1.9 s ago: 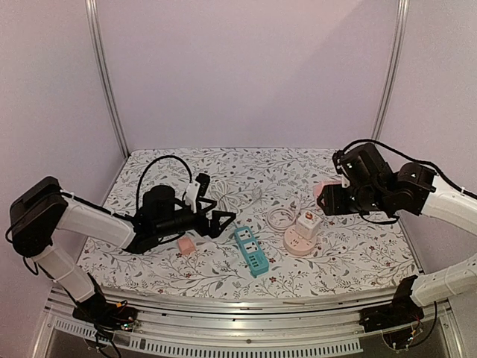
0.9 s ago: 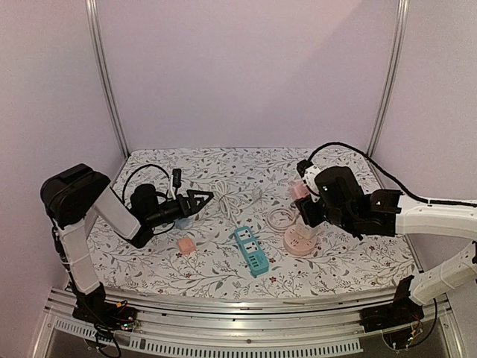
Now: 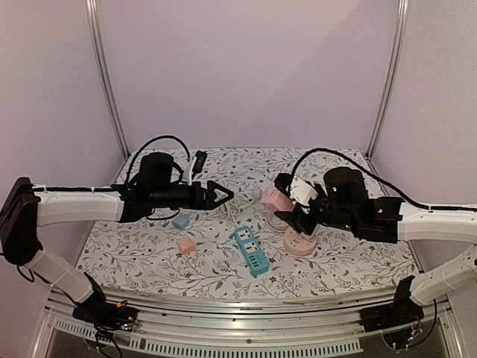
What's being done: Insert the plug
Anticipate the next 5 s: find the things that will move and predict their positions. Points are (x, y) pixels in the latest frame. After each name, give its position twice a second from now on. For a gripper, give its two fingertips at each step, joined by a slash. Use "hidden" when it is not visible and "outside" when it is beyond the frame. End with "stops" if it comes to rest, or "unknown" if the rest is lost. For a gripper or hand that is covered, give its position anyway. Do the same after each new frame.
pink cube socket adapter: (277, 200) (268, 209) (260, 218) (260, 220) (262, 221) (262, 220) (263, 211) (262, 198) (259, 190) (257, 194) (252, 214)
robot's left gripper: (216, 196)/(233, 195) (231, 201)/(249, 204) (242, 209)/(261, 214) (250, 212)/(268, 217) (253, 215)/(269, 219) (257, 217)/(270, 220) (261, 209)/(273, 213) (251, 192)/(263, 204) (254, 181)/(260, 201) (255, 179)/(256, 204) (255, 210)/(244, 233)
robot's right gripper: (275, 213)/(287, 194) (264, 226)/(272, 205) (261, 230)/(268, 208) (259, 230)/(266, 208) (258, 232)/(265, 209) (261, 230)/(268, 208) (265, 224)/(282, 197) (297, 193)/(324, 180) (316, 186)/(340, 185) (305, 204)/(324, 202) (299, 211)/(316, 209)

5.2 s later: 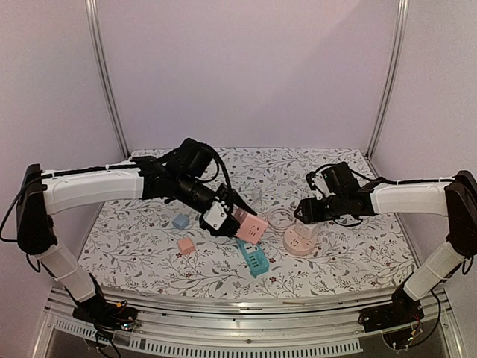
pink cube socket adapter: (250, 227) (250, 235) (253, 240) (258, 243) (263, 240) (268, 239) (270, 240) stops
white cube adapter: (308, 225) (304, 229) (300, 233) (297, 235) (297, 235) (297, 235) (298, 235) (297, 235) (296, 236) stops
round pink power strip: (300, 242) (294, 245) (289, 247) (285, 249) (285, 249) (285, 249) (285, 249) (284, 249) (283, 250) (282, 251) (281, 253)
robot's left gripper: (254, 215)/(241, 235) (254, 225)/(238, 242) (257, 231)/(239, 247) (265, 235)/(246, 247) (274, 234)/(254, 244) (278, 234)/(258, 243) (282, 236)/(263, 245) (283, 236)/(263, 245) (282, 237)/(263, 245) (279, 241)/(259, 249) (279, 242)/(259, 249)
robot's right gripper: (295, 214)/(311, 213) (292, 216)/(308, 218) (281, 228)/(303, 229) (289, 219)/(316, 218) (311, 204)/(337, 204) (301, 220)/(323, 220) (299, 220)/(321, 220) (297, 222)/(318, 222) stops

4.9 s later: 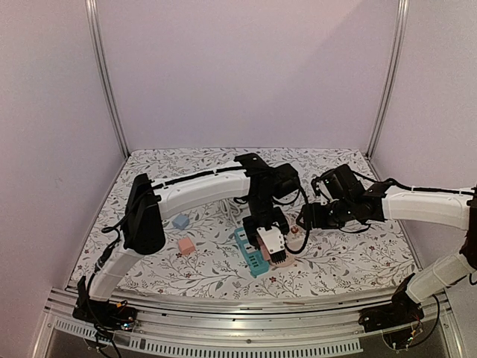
robot's left gripper: (279, 242)/(259, 249) (283, 244)/(251, 255) (282, 243)/(250, 254) (287, 232)/(255, 247) (286, 221)/(255, 242) (274, 182)/(265, 221) (225, 161)/(245, 188) (223, 200)/(238, 209) (238, 231)/(249, 236) (244, 238)/(253, 242) (248, 238)/(255, 242)
robot's right gripper: (297, 221)/(317, 222) (297, 221)/(316, 221) (296, 221)/(316, 221) (295, 222)/(315, 221) (296, 221)/(316, 221) (299, 216)/(320, 214) (276, 217)/(292, 212) (269, 232)/(281, 227) (272, 234)/(281, 229) (274, 237)/(282, 233) (276, 236)/(282, 233)

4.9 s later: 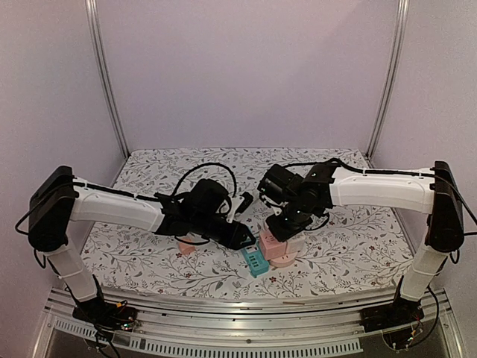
robot's left gripper: (247, 239)/(255, 242) (251, 238)/(259, 241) (255, 238)/(264, 242) (256, 238)/(266, 242) (261, 239)/(271, 242) (262, 237)/(273, 239) (262, 237)/(272, 239) (261, 236)/(272, 239) (254, 234)/(269, 239) (219, 217)/(246, 227) (192, 216)/(220, 224)
robot's right gripper: (276, 236)/(282, 233) (276, 236)/(283, 232) (275, 236)/(282, 233) (275, 236)/(283, 232) (275, 237)/(283, 233) (276, 236)/(284, 233) (275, 236)/(283, 233) (275, 236)/(283, 233) (278, 225)/(292, 218) (273, 227)/(298, 214) (246, 235)/(266, 222)

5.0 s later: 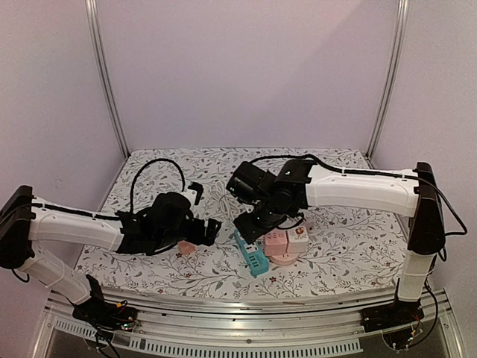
pink cube socket adapter: (275, 241) (275, 241) (297, 239) (319, 235) (324, 234) stops
white cube adapter: (297, 239) (297, 239) (313, 230) (325, 222) (328, 222) (328, 222) (328, 222) hidden hidden hidden hidden
round pink power strip: (283, 251) (283, 251) (302, 246) (319, 240) (324, 238) stops
teal power strip: (251, 251) (251, 251) (262, 249) (279, 246) (275, 253) (261, 260) (253, 262) stops
robot's left gripper: (192, 216)/(220, 224) (181, 214)/(209, 219) (181, 212)/(209, 217) (162, 211)/(189, 212) (159, 217)/(184, 216) (160, 218)/(184, 216) (167, 222)/(187, 221) (175, 223)/(191, 223) (193, 224)/(211, 224) (187, 211)/(205, 211) (182, 211)/(195, 211)
robot's right gripper: (242, 236)/(263, 224) (241, 251)/(255, 243) (263, 245)/(277, 237) (286, 242)/(300, 235) (280, 250)/(297, 243) (252, 261)/(268, 254) (247, 259)/(263, 253) (257, 252)/(274, 244) (262, 248)/(280, 240) (267, 242)/(286, 231) (238, 231)/(253, 215)

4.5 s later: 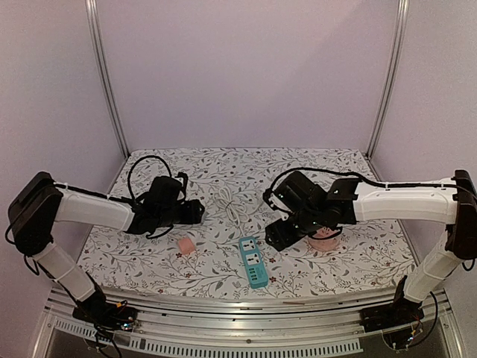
robot's left gripper: (185, 209)/(203, 209) (183, 210)/(196, 210) (197, 211)/(204, 211) (213, 221)/(220, 221) (210, 226)/(217, 227) (202, 221)/(211, 222) (201, 221)/(210, 222) (200, 221)/(209, 222) (200, 221)/(209, 222) (198, 222)/(207, 223) (186, 214)/(201, 215)
robot's right gripper: (267, 241)/(286, 230) (238, 232)/(253, 216) (236, 238)/(248, 220) (222, 235)/(235, 219) (221, 236)/(234, 222) (219, 238)/(230, 224) (218, 233)/(232, 217) (217, 234)/(228, 220) (218, 237)/(225, 227) (217, 234)/(223, 226) (224, 236)/(230, 228)

